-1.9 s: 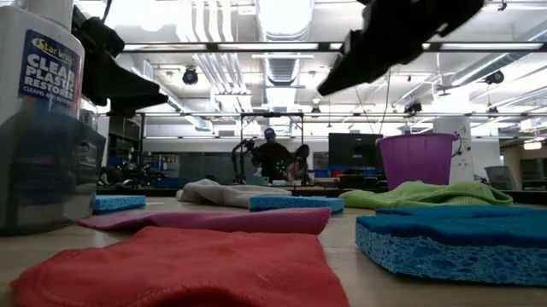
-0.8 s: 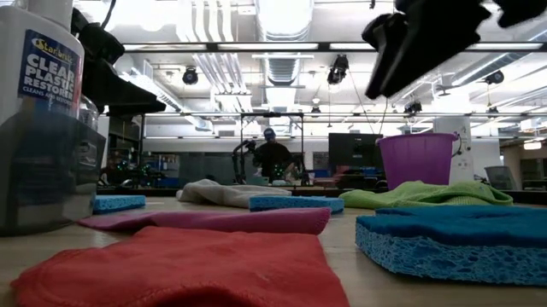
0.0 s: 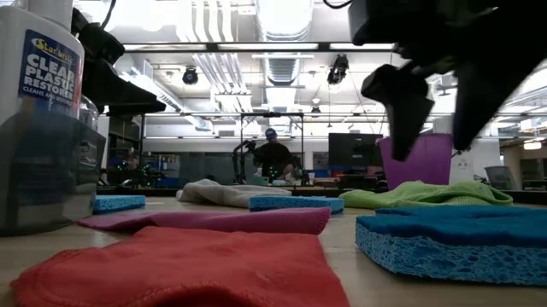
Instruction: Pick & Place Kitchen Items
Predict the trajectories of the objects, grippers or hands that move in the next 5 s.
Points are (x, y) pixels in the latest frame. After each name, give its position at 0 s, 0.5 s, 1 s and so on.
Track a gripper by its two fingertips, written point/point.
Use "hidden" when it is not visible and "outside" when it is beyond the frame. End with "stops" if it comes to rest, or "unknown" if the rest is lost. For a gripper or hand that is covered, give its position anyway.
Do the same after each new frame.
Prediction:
blue sponge: (463, 222) (463, 213) (462, 219) (453, 147) hidden hidden hidden hidden hidden hidden hidden
blue sponge: (462, 247) (460, 225) (456, 246) stops
robot's right gripper: (460, 147)/(403, 159) (539, 229)/(443, 205) (474, 220)/(454, 211) (451, 133)/(451, 133) outside outside outside outside outside outside outside/(444, 24)

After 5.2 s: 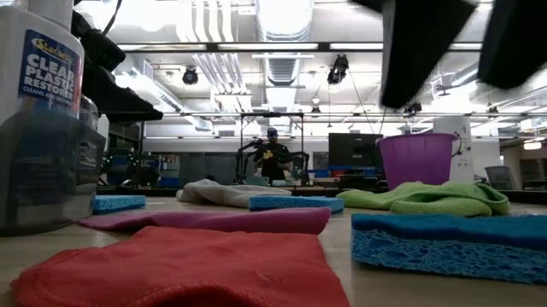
robot's left gripper: (161, 112)/(150, 105) (161, 112)/(151, 105) (161, 111)/(151, 104) (161, 112)/(150, 105) (159, 116)/(148, 110) (157, 120)/(146, 114) (156, 124)/(144, 118) stops
robot's right gripper: (494, 95)/(402, 110) outside/(444, 218) (502, 259)/(497, 257) outside outside outside outside outside outside outside outside

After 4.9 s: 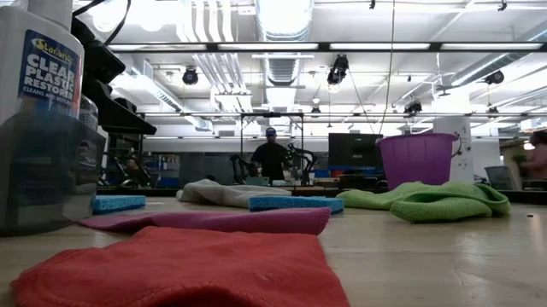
robot's right gripper: outside outside outside outside outside outside outside outside outside outside (252, 101)/(253, 108)

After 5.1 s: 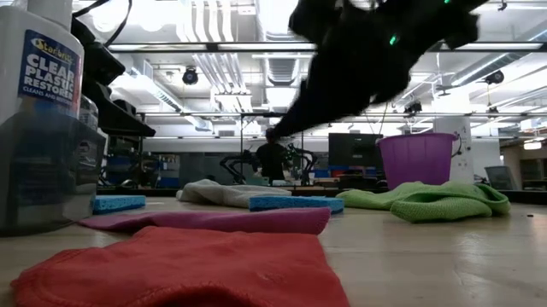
blue sponge: (296, 205) (296, 205) (292, 204) (279, 176) (258, 56) (338, 7) hidden hidden hidden hidden hidden
robot's left gripper: (152, 130)/(141, 124) (152, 131)/(140, 125) (150, 133)/(139, 128) (150, 134)/(138, 129) (149, 136)/(137, 131) stops
robot's right gripper: (269, 139)/(270, 140) (295, 189)/(297, 183) (304, 215)/(306, 207) (294, 184)/(294, 184) (254, 13)/(254, 13) outside outside outside outside outside outside

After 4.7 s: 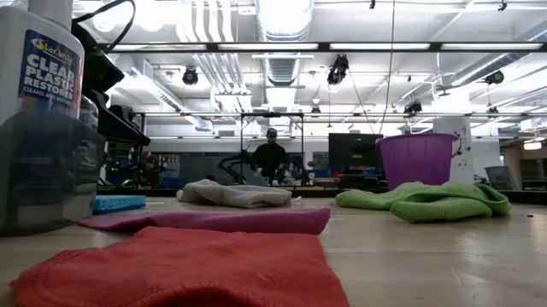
pink cloth: (214, 222) (214, 222) (214, 222) (214, 222) (213, 222) (214, 210) (224, 145) (233, 81) (239, 43) hidden (370, 96)
robot's right gripper: outside outside outside/(444, 65) (338, 170)/(298, 156) (306, 187)/(283, 176) (284, 241)/(270, 221) (259, 199)/(259, 199) (244, 116)/(243, 116) outside (371, 5)/(371, 5) (396, 84)/(397, 84)

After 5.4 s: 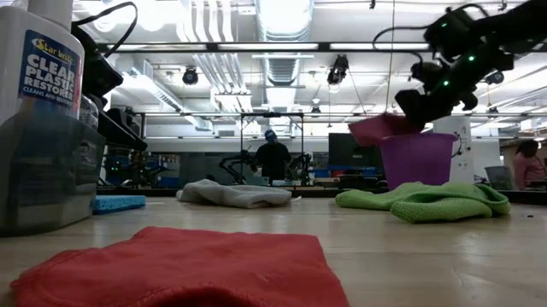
pink cloth: (385, 130) (391, 146) hidden hidden hidden hidden hidden hidden hidden hidden hidden
green cloth: (430, 201) (430, 201) (430, 201) (430, 201) (430, 201) (430, 201) (430, 201) (394, 182) (308, 124) (399, 163) (418, 193)
robot's right gripper: (410, 127)/(410, 127) (408, 140)/(408, 140) (423, 147)/(423, 147) (412, 131)/(420, 127) (379, 106)/(384, 110) (368, 132)/(362, 138) (368, 213)/(361, 206) (324, 173)/(324, 173) (305, 14)/(305, 14) (367, 113)/(367, 113) (419, 213)/(419, 213)

